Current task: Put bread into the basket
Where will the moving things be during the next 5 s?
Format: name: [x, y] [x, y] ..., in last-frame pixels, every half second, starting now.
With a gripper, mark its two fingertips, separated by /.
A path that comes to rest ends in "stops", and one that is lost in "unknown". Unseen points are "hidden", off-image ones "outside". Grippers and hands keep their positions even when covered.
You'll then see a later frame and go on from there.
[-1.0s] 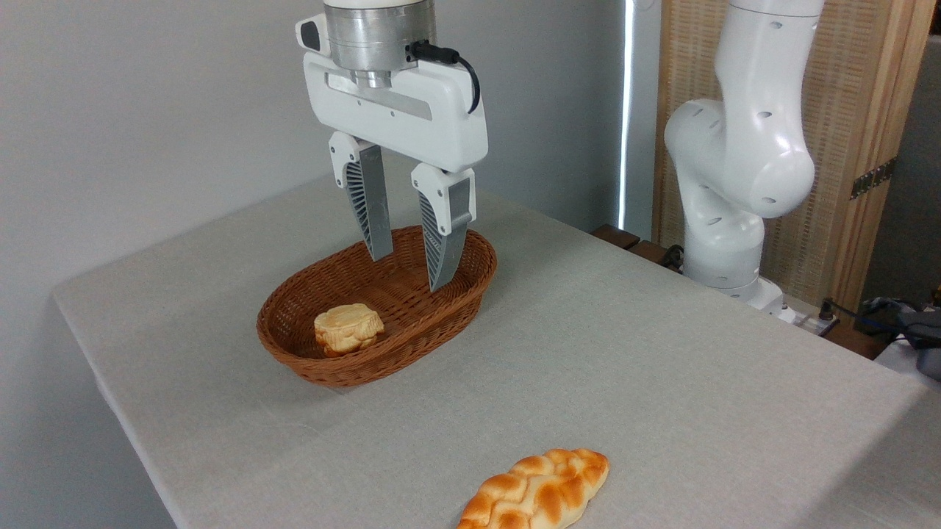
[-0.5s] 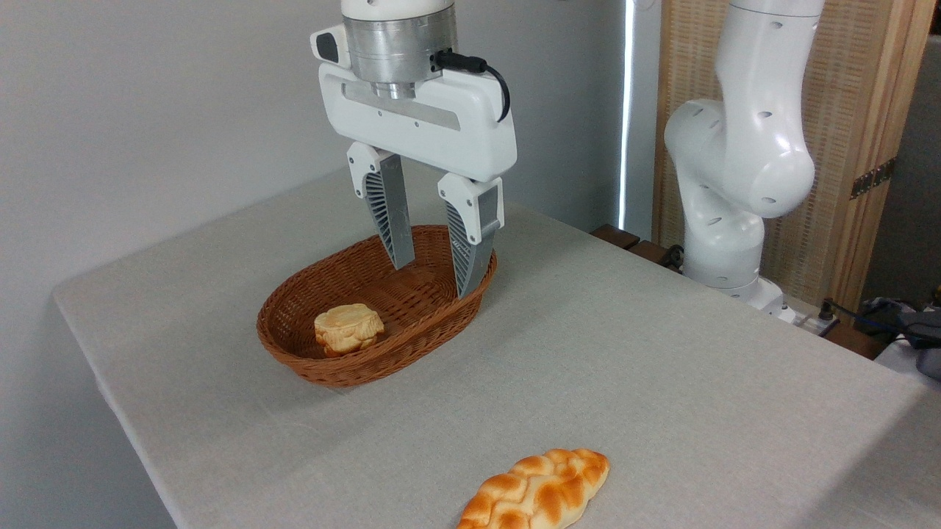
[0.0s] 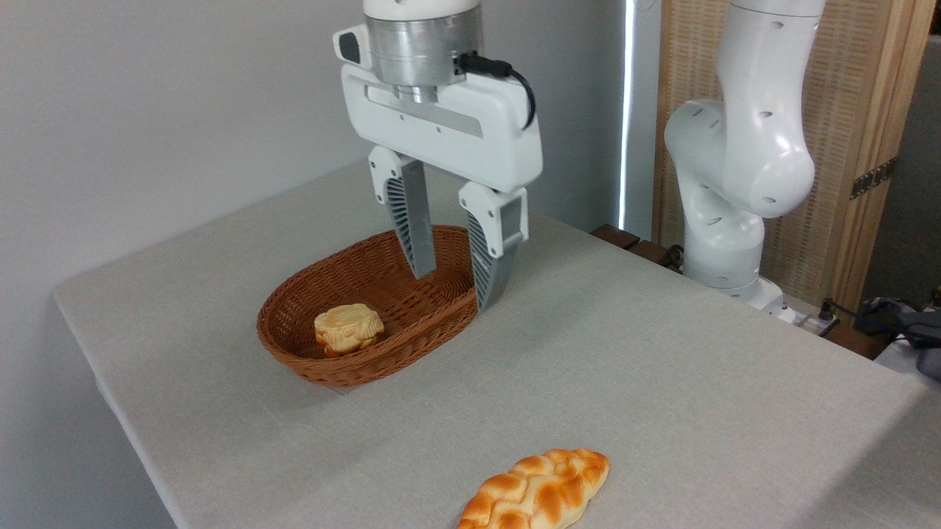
braided bread loaf: [532, 498] [532, 498] [532, 498] [528, 499] [521, 499] [524, 501] [525, 501] [523, 500] [443, 419] [422, 348] [402, 277]
robot gripper: [422, 278]/[484, 312] [463, 350]/[527, 388] [504, 422]/[569, 465] [524, 459]/[590, 503] [531, 473]/[594, 516] [535, 480]/[583, 510] [537, 482]/[578, 508] [545, 486]/[568, 500] [465, 394]/[481, 406] [439, 325]/[452, 335] [412, 256]/[423, 265]

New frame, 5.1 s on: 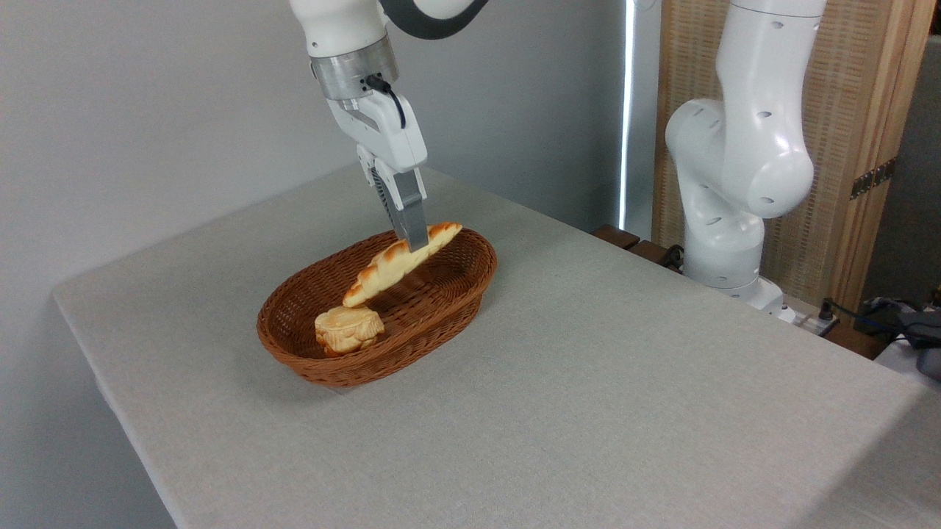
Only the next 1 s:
robot gripper: [407, 242]/[418, 251] [406, 252]/[437, 274] [404, 264]/[456, 292]

